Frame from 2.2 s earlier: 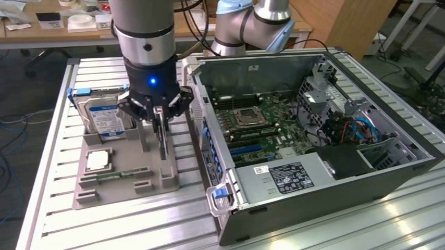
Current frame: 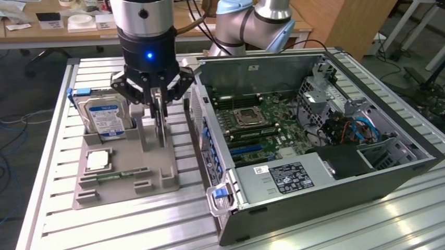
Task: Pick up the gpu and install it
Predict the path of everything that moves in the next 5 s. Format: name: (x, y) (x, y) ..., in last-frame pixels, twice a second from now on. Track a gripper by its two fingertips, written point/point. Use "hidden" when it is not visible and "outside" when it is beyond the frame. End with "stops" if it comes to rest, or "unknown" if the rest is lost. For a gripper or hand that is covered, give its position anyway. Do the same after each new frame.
graphics card: (159, 117) (159, 111) (158, 105) (157, 99) (157, 94) (156, 91) stops
gripper: (163, 115)/(154, 116) (163, 110)/(154, 111) (162, 104)/(153, 105) (162, 98)/(152, 99) (161, 92)/(151, 93) (161, 89)/(151, 89) stops

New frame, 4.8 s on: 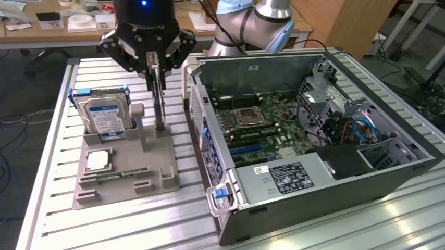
graphics card: (156, 89) (156, 87) (156, 86) (156, 85) (156, 85) (156, 85) (157, 85) (159, 85) (163, 85) (168, 84) (175, 83)
gripper: (161, 87)/(151, 88) (161, 86)/(151, 87) (161, 85)/(151, 86) (161, 84)/(151, 85) (161, 84)/(151, 85) (161, 84)/(151, 85) (162, 84)/(152, 85) (164, 84)/(154, 85) (167, 84)/(157, 84) (172, 83)/(162, 84) (179, 82)/(169, 83)

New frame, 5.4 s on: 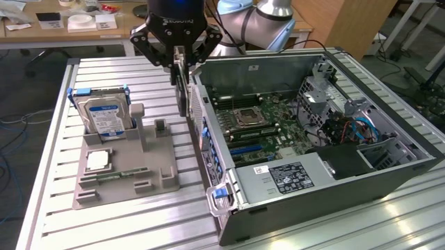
graphics card: (181, 83) (188, 82) (195, 82) (202, 81) (209, 81) (216, 80) (223, 80) (230, 79) (236, 79) (242, 78) (246, 78)
gripper: (184, 82)/(174, 83) (191, 81)/(181, 82) (197, 81)/(188, 81) (204, 80)/(194, 81) (211, 79)/(201, 80) (217, 79)/(208, 79) (223, 78)/(214, 79) (230, 77)/(222, 78) (237, 77)/(228, 77) (243, 76)/(235, 77) (249, 75)/(241, 76)

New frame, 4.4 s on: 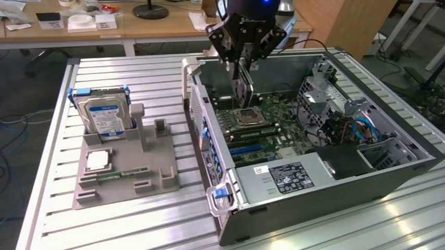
graphics card: (241, 78) (246, 78) (250, 78) (254, 78) (258, 77) (262, 77) (266, 76) (270, 76) (273, 75) (277, 75) (281, 74)
gripper: (242, 76)/(233, 77) (248, 76)/(239, 76) (253, 75)/(245, 76) (258, 75)/(250, 75) (260, 74)/(252, 75) (263, 74)/(255, 75) (267, 74)/(259, 74) (271, 73)/(263, 74) (275, 73)/(267, 74) (279, 73)/(271, 73) (283, 72)/(275, 73)

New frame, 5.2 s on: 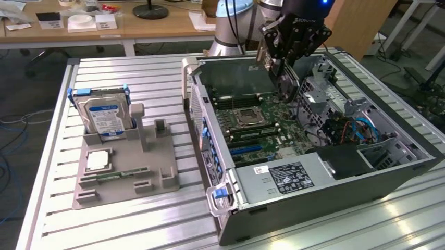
graphics card: (282, 74) (286, 74) (289, 74) (291, 73) (292, 73) (293, 73) (296, 73) (302, 72) (307, 72) (312, 72) (312, 72)
gripper: (284, 72)/(277, 73) (288, 72)/(280, 72) (291, 72)/(283, 72) (294, 71)/(287, 72) (295, 71)/(288, 72) (295, 71)/(288, 72) (298, 71)/(291, 71) (302, 71)/(295, 71) (306, 70)/(299, 71) (315, 69)/(308, 70) (315, 69)/(308, 70)

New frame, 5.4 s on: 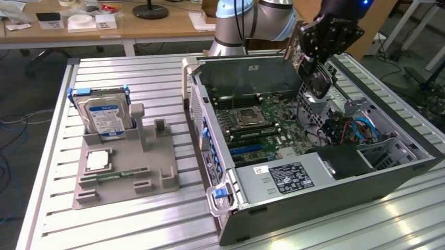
graphics card: (312, 72) (313, 71) (314, 71) (315, 71) (316, 71) (317, 71) (319, 70) stops
gripper: (315, 69)/(308, 70) (316, 69)/(309, 70) (318, 69)/(311, 70) (318, 69)/(311, 70) (320, 69)/(313, 69) (324, 69)/(317, 69) (326, 68)/(319, 69) stops

